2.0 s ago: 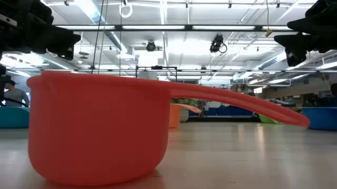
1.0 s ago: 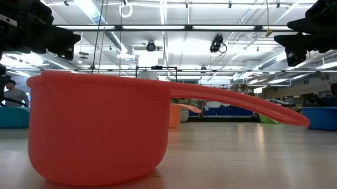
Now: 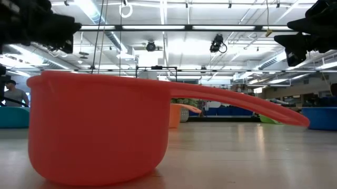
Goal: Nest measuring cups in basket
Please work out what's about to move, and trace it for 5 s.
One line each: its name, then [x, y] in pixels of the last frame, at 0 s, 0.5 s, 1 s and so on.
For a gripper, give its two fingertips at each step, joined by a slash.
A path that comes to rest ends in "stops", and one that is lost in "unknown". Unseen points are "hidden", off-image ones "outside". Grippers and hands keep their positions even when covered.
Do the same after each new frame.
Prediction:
robot's left gripper: [82, 25]/[76, 19] [91, 21]/[87, 16] [118, 14]/[113, 7] [144, 4]/outside [144, 4]/[143, 3] [144, 5]/[144, 4] [136, 13]/[136, 13] [136, 15]/[136, 11] [141, 42]/[138, 35] [161, 93]/[157, 93] [164, 101]/[161, 103]
robot's right gripper: [286, 29]/[274, 40] [286, 28]/[274, 40] [286, 28]/[274, 40] [286, 18]/[274, 33] [273, 23]/[267, 38] [276, 16]/[270, 28] [278, 22]/[278, 23] [287, 12]/[286, 15] [284, 9]/[282, 16] stops

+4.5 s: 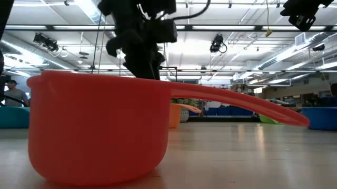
robot's left gripper: [161, 93]/[157, 93] [164, 101]/[161, 103] [161, 118]/[160, 119] [162, 118]/[163, 117] [165, 117]/[168, 116] [181, 85]/[183, 82] [182, 34]/[184, 30] outside outside stops
robot's right gripper: [284, 9]/[281, 15] [284, 7]/[281, 14] [282, 3]/[279, 9] [282, 3]/[279, 9] [282, 3]/[279, 10] [293, 18]/[290, 24] [326, 13]/[321, 19] [326, 28]/[326, 32] [322, 55]/[326, 56] [318, 89]/[322, 88] [315, 105]/[319, 105]

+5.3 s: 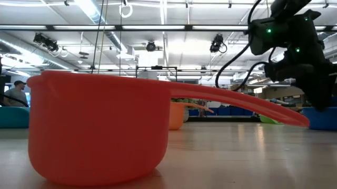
blue measuring cup: [324, 118] [320, 115] [284, 79] [234, 58] [193, 58] [176, 75] [173, 98] [172, 112] stops
robot's left gripper: outside outside outside outside outside outside outside outside [78, 15]/[78, 10] [103, 54]/[106, 47] [143, 76]/[146, 69]
robot's right gripper: [322, 112]/[325, 111] [317, 124]/[317, 124] [279, 81]/[279, 81] [229, 58]/[229, 58] [196, 54]/[196, 54] [181, 83]/[180, 83] [180, 93]/[177, 95] [184, 76]/[179, 77] [192, 62]/[192, 63] [214, 13]/[214, 13] [226, 38]/[226, 38]

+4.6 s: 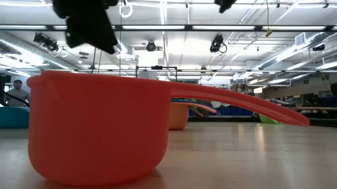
robot's left gripper: [114, 52]/[117, 43] [150, 83]/[154, 76] [175, 105]/[180, 98] [177, 114]/[183, 108] [181, 116]/[187, 111] [184, 114]/[191, 109] [157, 82]/[162, 74] [118, 4]/outside [95, 6]/outside [100, 32]/[90, 9] [125, 88]/[121, 74]
robot's right gripper: [222, 11]/[222, 11] [225, 52]/[225, 52] [209, 89]/[209, 89] [204, 113]/[204, 113] [206, 110]/[206, 110] [204, 106]/[204, 106] [216, 56]/[216, 56] [234, 28]/[234, 28] [234, 28]/[234, 28] [242, 21]/[242, 21] [245, 18]/[245, 18]

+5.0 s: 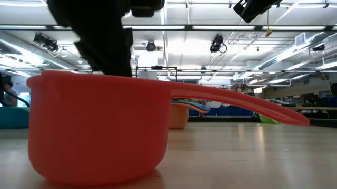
red measuring cup: [112, 124] [98, 120] [101, 72] [146, 50] [165, 70] [166, 85] [166, 100] [166, 110] stops
robot's left gripper: [125, 88]/[121, 74] [112, 125]/[105, 121] [117, 85]/[117, 85] [155, 58]/[155, 58] [173, 73]/[173, 73] [176, 91]/[175, 91] [177, 94]/[175, 94] [179, 77]/[179, 75] [155, 62]/[157, 57] [150, 73]/[150, 73] [184, 97]/[184, 97]
robot's right gripper: [245, 18]/[245, 18] [245, 18]/[245, 18] [246, 12]/[246, 12] outside outside outside outside [235, 8]/[235, 8] [239, 46]/[239, 46] [232, 64]/[232, 64] [224, 91]/[224, 91]

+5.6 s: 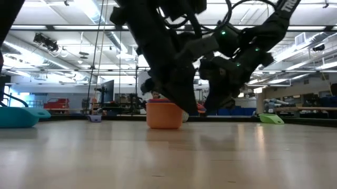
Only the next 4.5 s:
red measuring cup: [166, 110] [166, 110] [167, 109] [175, 110] [180, 110] [180, 110] [182, 110] [183, 109] [183, 108] [184, 104]
orange measuring cup: [166, 115] [166, 115] [168, 113] [177, 111] [183, 111] stops
blue measuring cup: [166, 112] [166, 112] [167, 111] hidden hidden hidden hidden [184, 109] stops
robot's left gripper: [194, 115]/[194, 115] [189, 121]/[189, 121] [192, 116]/[192, 116] [193, 117]/[193, 117] [175, 111]/[175, 111] [176, 105]/[176, 105] [179, 115]/[179, 115] [185, 116]/[185, 116] [189, 108]/[189, 108] [194, 98]/[194, 98]
robot's right gripper: [200, 116]/[200, 116] [190, 117]/[190, 117] [189, 112]/[189, 112] [193, 117]/[193, 117] [202, 114]/[202, 114] [198, 100]/[198, 100] [197, 107]/[197, 107] [198, 116]/[198, 116] [196, 120]/[196, 120] [198, 117]/[198, 117]

